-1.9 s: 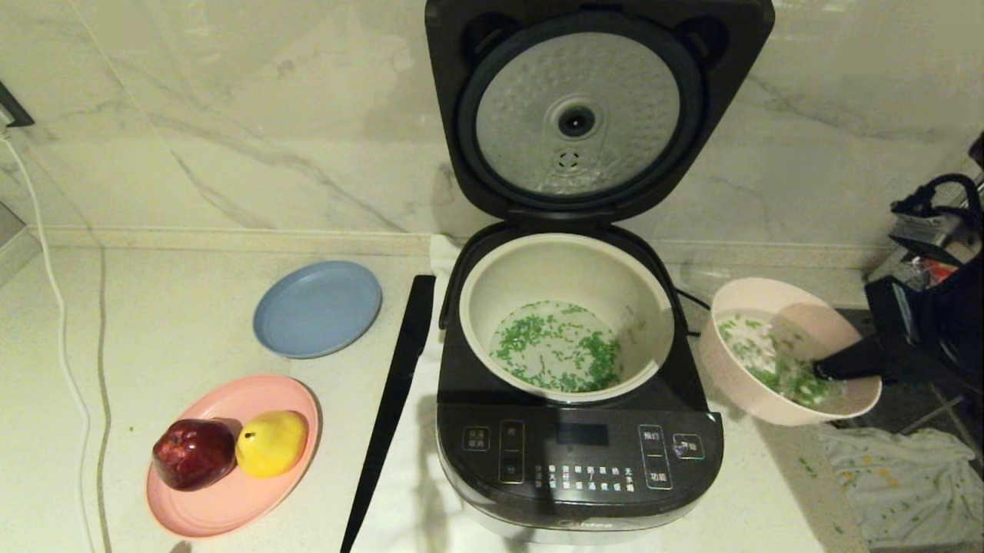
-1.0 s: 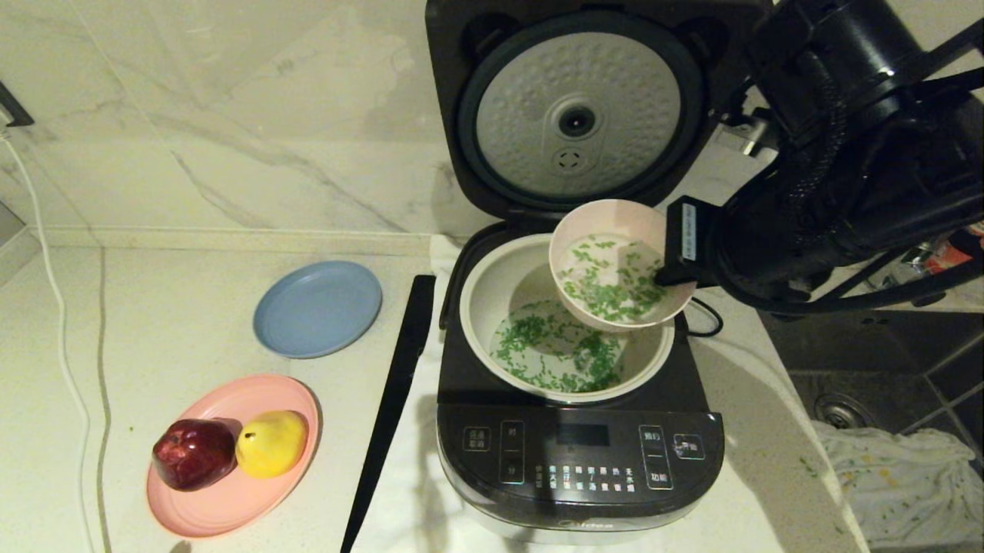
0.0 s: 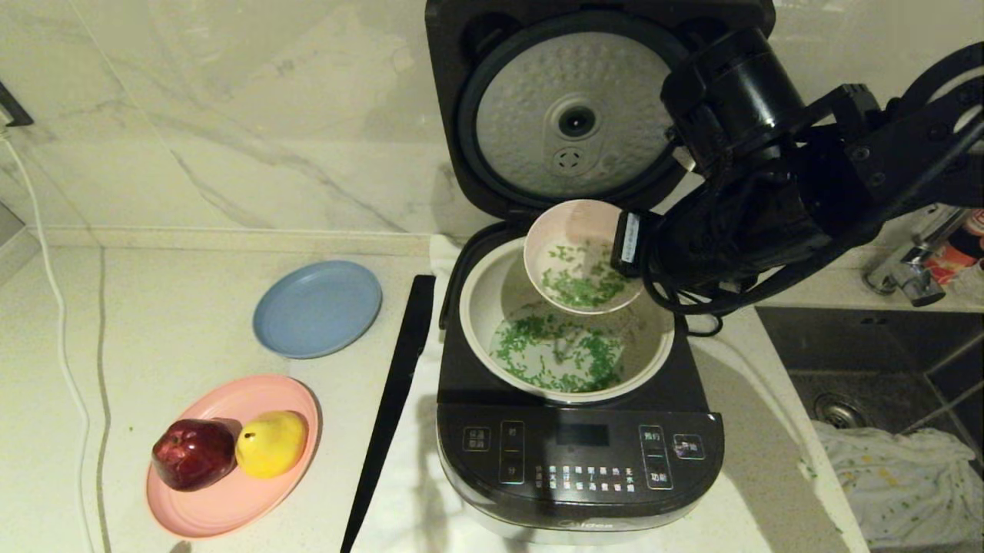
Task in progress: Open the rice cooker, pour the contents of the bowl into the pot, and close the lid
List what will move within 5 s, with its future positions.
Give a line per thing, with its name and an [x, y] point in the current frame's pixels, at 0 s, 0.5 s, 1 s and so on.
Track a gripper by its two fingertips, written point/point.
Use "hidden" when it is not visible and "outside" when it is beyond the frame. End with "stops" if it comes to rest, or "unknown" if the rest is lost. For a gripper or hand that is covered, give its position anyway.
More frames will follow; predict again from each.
pink bowl: [584, 258] [590, 260] [599, 219] [592, 212] [589, 214] [587, 217] [583, 223] [578, 234] [597, 225] [639, 197] [705, 253]
robot's right gripper: [615, 269]/[617, 269] [620, 256]/[622, 257] [637, 204]/[639, 204] [629, 200]/[632, 200] [620, 214]/[622, 214] [626, 207]/[629, 207] [619, 222]/[622, 221] [617, 226]/[620, 226] [637, 194]/[640, 194] [694, 154]/[698, 154] [713, 244]/[716, 244]

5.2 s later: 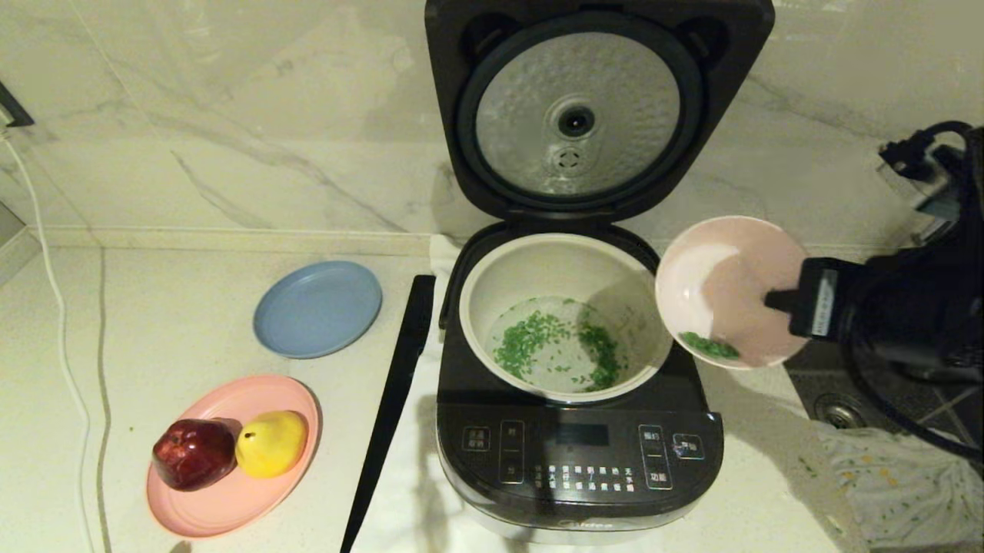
pink bowl: [736, 292] [904, 315] [963, 344] hidden hidden hidden hidden hidden hidden hidden hidden
robot's right gripper: [760, 291]/[763, 292] [923, 339]/[926, 341] outside outside outside outside outside outside outside outside outside

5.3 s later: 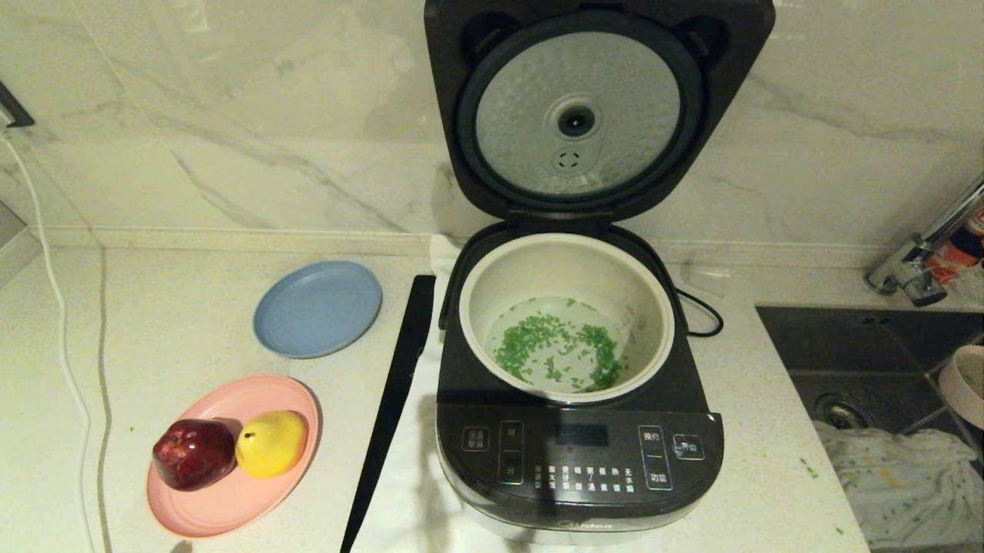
pink bowl: [982, 393] [939, 378] [897, 370] [861, 372] [836, 372] [830, 389] [844, 379] [808, 372] [807, 393] [803, 333] [709, 287]
robot's right gripper: outside [973, 403]/[976, 406] [902, 388]/[904, 390] [864, 394]/[867, 396] [855, 369]/[857, 370] [839, 391]/[842, 392] [862, 377]/[864, 378] [816, 365]/[818, 366] [818, 393]/[820, 394] [817, 338]/[819, 339] [721, 288]/[723, 289]

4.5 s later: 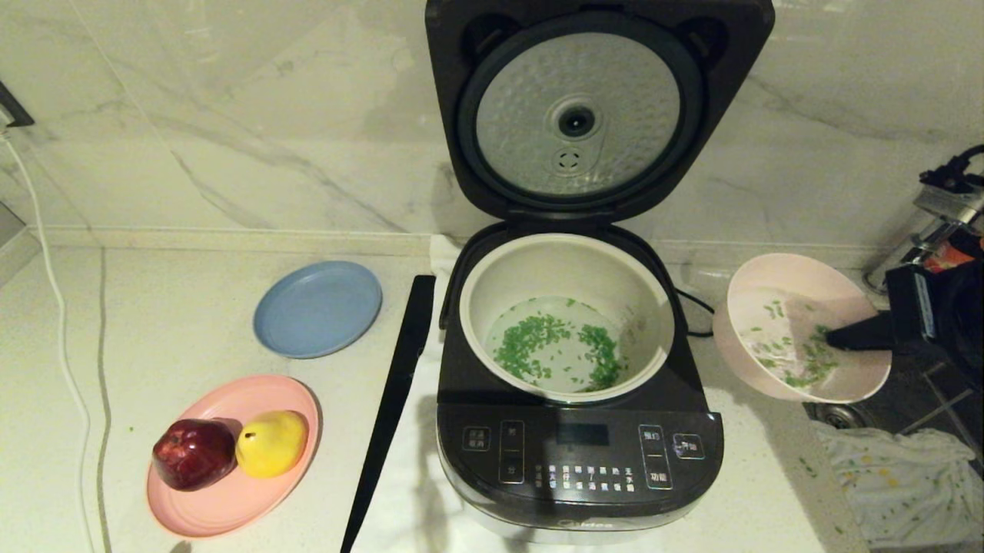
pink bowl: [803, 329] [702, 284] [606, 247] [578, 278] [578, 261] [582, 242] [586, 219] [584, 210] [573, 234] stops
robot's right gripper: [814, 333]/[816, 334] [714, 287]/[717, 288] [629, 259]/[631, 260] [604, 287]/[607, 288] [605, 269]/[607, 269] [610, 255]/[612, 256] [625, 191]/[627, 191] [621, 200]/[624, 200] [601, 227]/[604, 227] [606, 234]/[609, 234] [614, 222]/[617, 222]

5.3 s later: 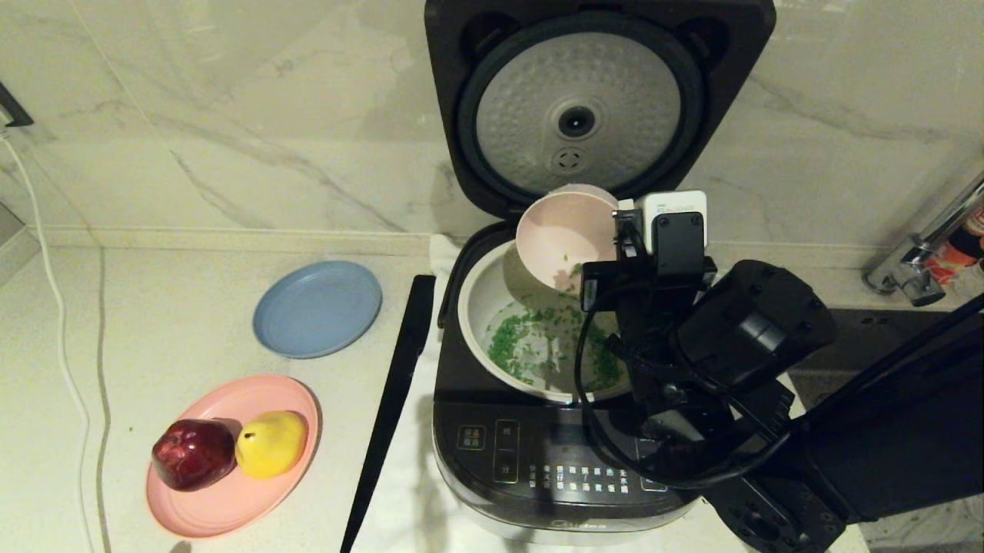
pink bowl: [573, 240] [573, 240] [579, 235] [626, 201] [695, 229] [843, 350] [829, 459] [771, 466] [758, 460] stops
robot's right gripper: [613, 227]/[615, 227] [613, 226]/[615, 226] [615, 230]/[618, 229] [675, 178]/[678, 179] [722, 213]/[725, 213] [863, 343]/[866, 343] [838, 469]/[841, 470] [793, 473]/[795, 474] [776, 470]/[781, 472] [773, 440]/[826, 466] [923, 405]/[926, 407]

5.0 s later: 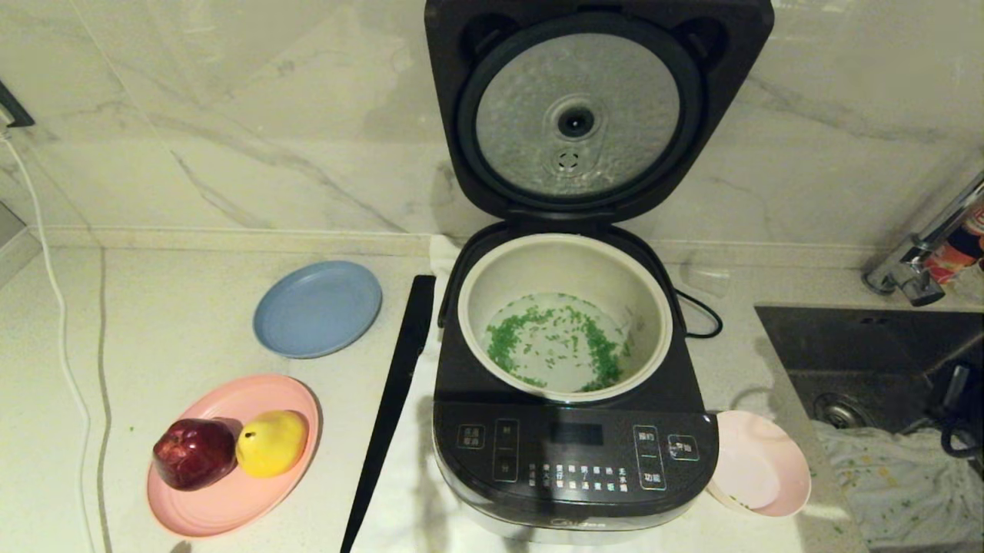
robot's right gripper: [923, 405]/[926, 407] outside outside outside [973, 300]/[975, 300] [950, 291]/[951, 292] [917, 281]/[919, 281] [920, 276]/[921, 276] [925, 266]/[927, 266] [938, 257]/[939, 257] [925, 217]/[926, 218]

